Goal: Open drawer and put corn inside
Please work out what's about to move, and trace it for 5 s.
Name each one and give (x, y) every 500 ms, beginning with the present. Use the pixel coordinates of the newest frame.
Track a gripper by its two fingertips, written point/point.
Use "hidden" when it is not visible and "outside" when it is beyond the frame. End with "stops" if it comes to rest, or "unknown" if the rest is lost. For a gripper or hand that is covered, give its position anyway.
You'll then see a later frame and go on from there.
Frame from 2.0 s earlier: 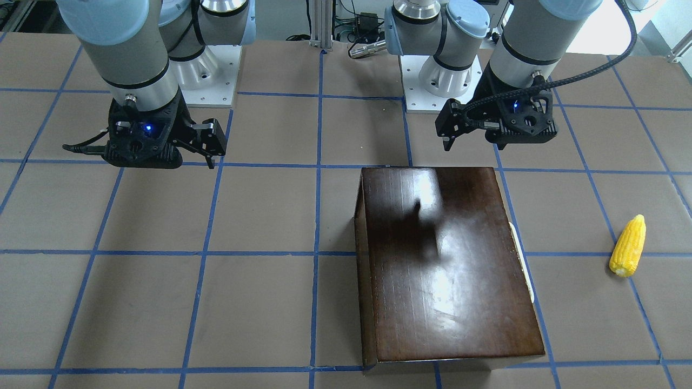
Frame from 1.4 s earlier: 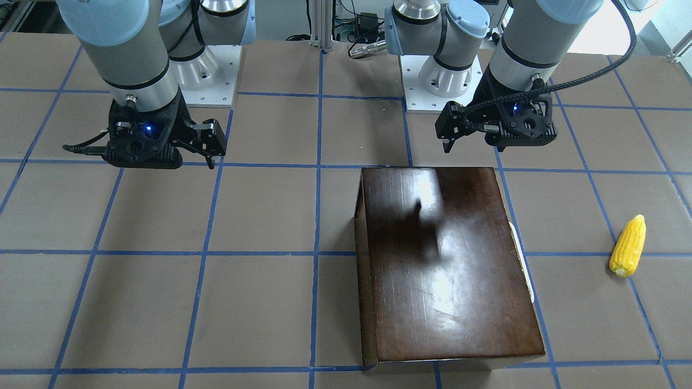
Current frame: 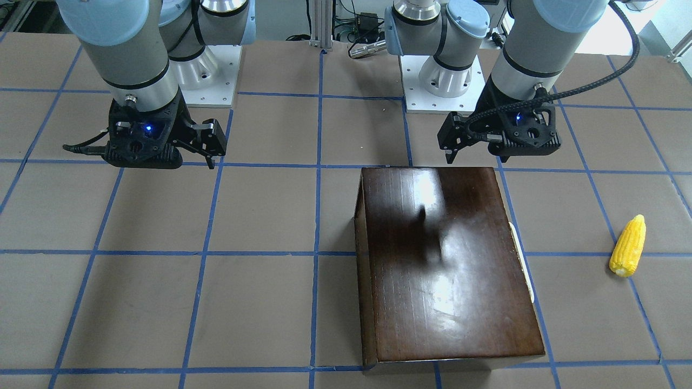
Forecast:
robot's left gripper: (497, 160)/(449, 161) (499, 160)/(450, 161) (514, 155)/(466, 158) (561, 156)/(514, 163) (602, 169)/(557, 176) (604, 210)/(561, 210) (585, 252)/(548, 248) (569, 264)/(535, 259) (560, 270)/(526, 263) (550, 275)/(518, 266) (543, 277)/(512, 268)

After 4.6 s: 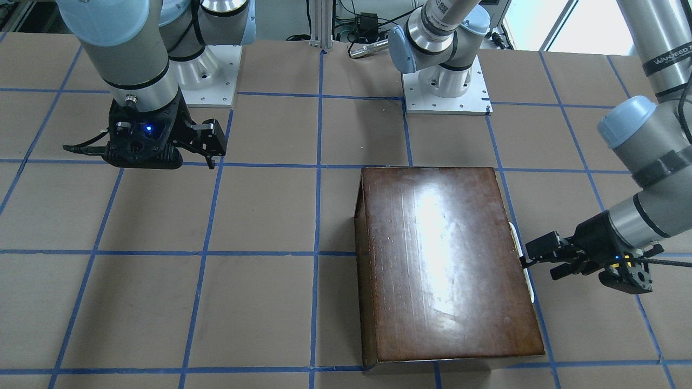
wooden drawer with white handle: (446, 260) (446, 260) (446, 260) (449, 260) (453, 260) (457, 260) (464, 260) (472, 260) (480, 260) (487, 260) (495, 260)
robot's left gripper: (548, 276)/(517, 266) (542, 278)/(511, 268) (539, 279)/(509, 270) (543, 281)/(512, 270) (548, 283)/(517, 271) (559, 285)/(525, 271) (566, 285)/(531, 271) (575, 285)/(540, 270) (585, 283)/(549, 268) (590, 284)/(554, 267) (598, 286)/(561, 269)

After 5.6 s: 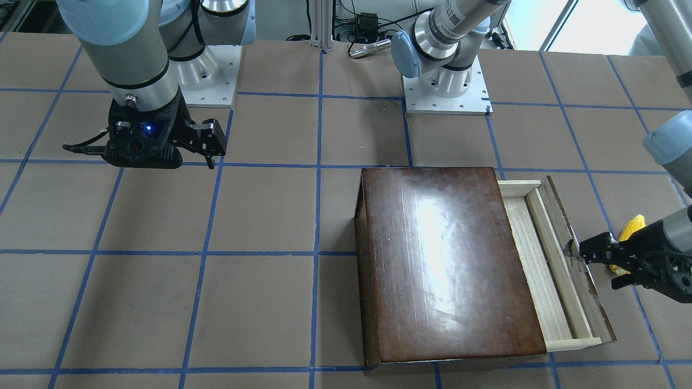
robot's left gripper: (609, 285)/(572, 267) (615, 285)/(577, 266) (621, 283)/(584, 265) (640, 271)/(600, 253) (681, 254)/(639, 237) (671, 255)/(632, 235) (656, 254)/(618, 234) (647, 256)/(611, 235) (644, 258)/(609, 237) (641, 259)/(609, 239) (634, 255)/(618, 247)

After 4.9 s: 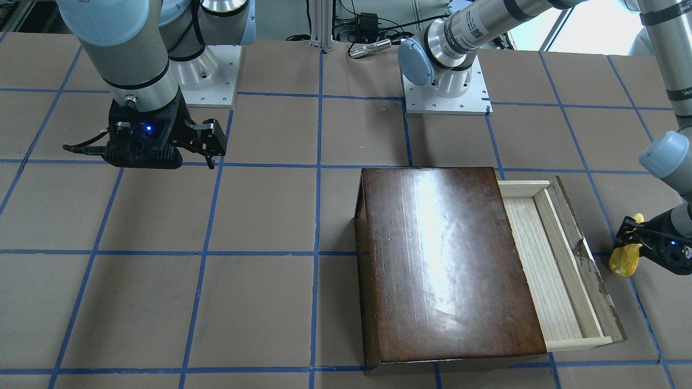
yellow corn cob: (628, 246) (640, 244) (651, 242) (663, 240) (639, 243) (588, 254) (564, 259) (554, 261) (546, 263) stops
robot's left gripper: (633, 255)/(616, 246) (648, 258)/(631, 250) (660, 256)/(642, 250) (665, 249)/(651, 246) (641, 250)/(627, 249) (587, 262)/(574, 263) (551, 267)/(539, 268) (545, 268)/(534, 269) (544, 272)/(533, 272) (541, 274)/(527, 274) (557, 271)/(522, 273)

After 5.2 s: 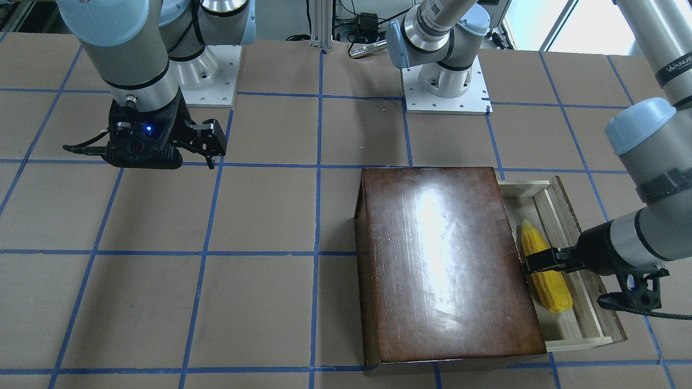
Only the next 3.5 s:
robot's left gripper: (562, 268)/(523, 270) (586, 257)/(542, 259) (593, 230)/(542, 233) (532, 205)/(476, 205) (496, 175)/(443, 177) (490, 155)/(439, 156) stops

